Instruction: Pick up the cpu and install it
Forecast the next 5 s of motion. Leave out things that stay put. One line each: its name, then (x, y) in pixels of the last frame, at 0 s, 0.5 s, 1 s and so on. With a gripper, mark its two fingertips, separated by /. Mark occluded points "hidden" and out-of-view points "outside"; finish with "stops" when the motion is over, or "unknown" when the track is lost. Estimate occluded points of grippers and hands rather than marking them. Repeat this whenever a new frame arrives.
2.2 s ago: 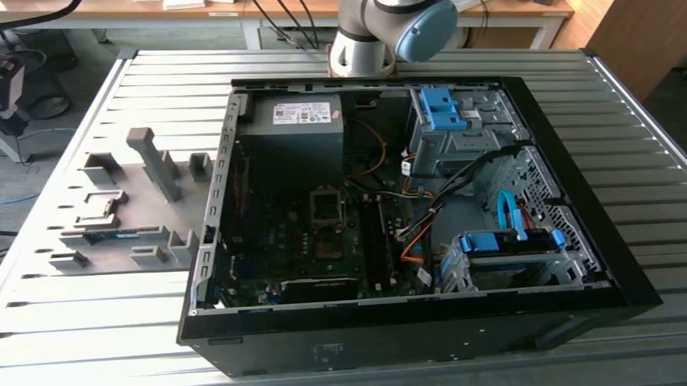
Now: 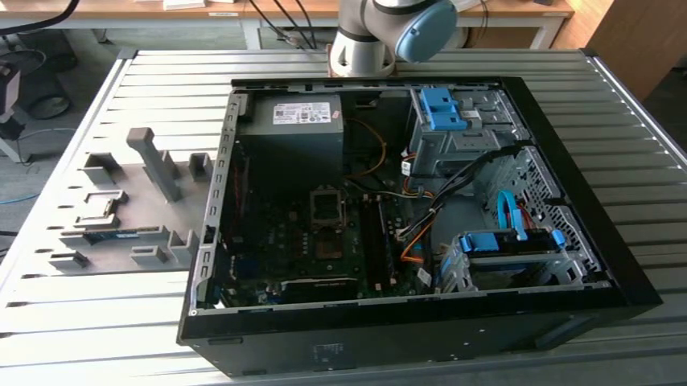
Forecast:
gripper: (18, 140)/(18, 140) (18, 141)/(18, 141) (18, 142)/(18, 142) (18, 143)/(18, 143) (18, 144)/(18, 144) (19, 145)/(19, 145) (19, 146)/(19, 146) (21, 147)/(20, 147) (23, 150)/(23, 150) (29, 155)/(29, 155) (42, 159)/(42, 159)

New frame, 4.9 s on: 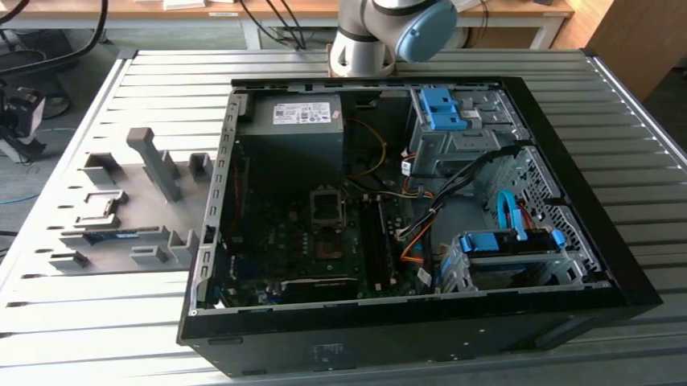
gripper: (39, 158)/(39, 158) (44, 161)/(43, 161) (44, 166)/(43, 166) (51, 170)/(51, 170) (60, 174)/(60, 174) (70, 178)/(70, 178) (78, 182)/(78, 182) (82, 186)/(82, 186) (85, 190)/(85, 190) stops

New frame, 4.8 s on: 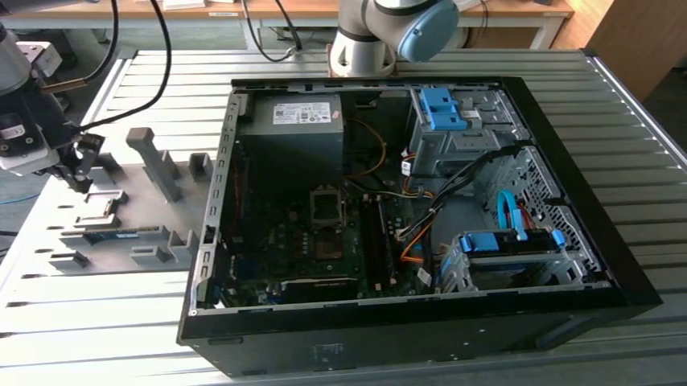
gripper: (88, 192)/(88, 192) (88, 192)/(88, 192) (88, 192)/(88, 192) (94, 192)/(82, 193) (101, 192)/(74, 193) (103, 191)/(71, 192) stops

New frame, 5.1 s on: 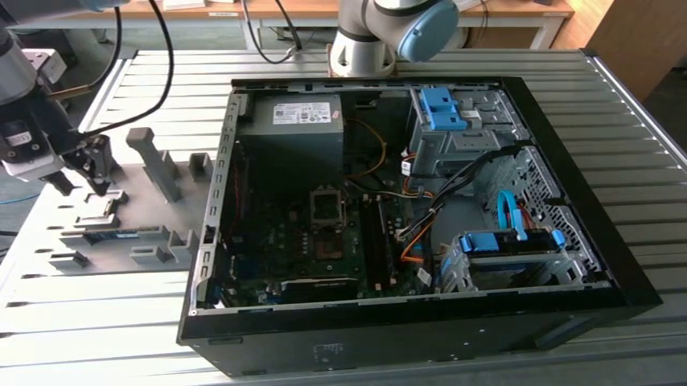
gripper: (106, 195)/(75, 196) (107, 196)/(76, 197) (108, 197)/(77, 198) (109, 198)/(78, 199) (109, 199)/(79, 200) (110, 199)/(80, 201) (111, 200)/(80, 201) (111, 201)/(81, 202) (112, 201)/(82, 202) stops

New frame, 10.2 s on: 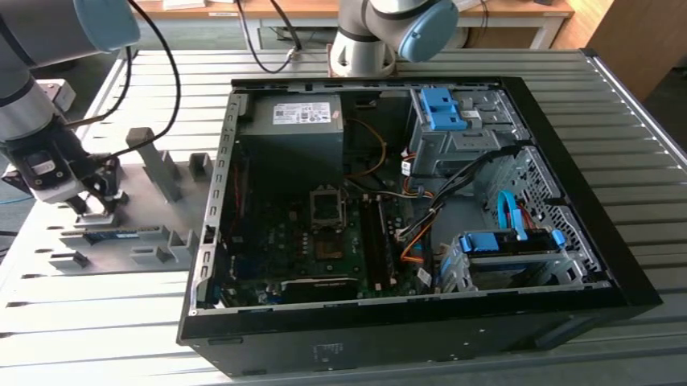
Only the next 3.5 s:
square silver CPU chip: (96, 205) (92, 200) (89, 197) (86, 195) (84, 193) (83, 191) stops
gripper: (114, 211)/(89, 213) (110, 206)/(84, 209) (108, 204)/(82, 206) (106, 201)/(80, 204) (104, 199)/(77, 202) (103, 198)/(76, 200) stops

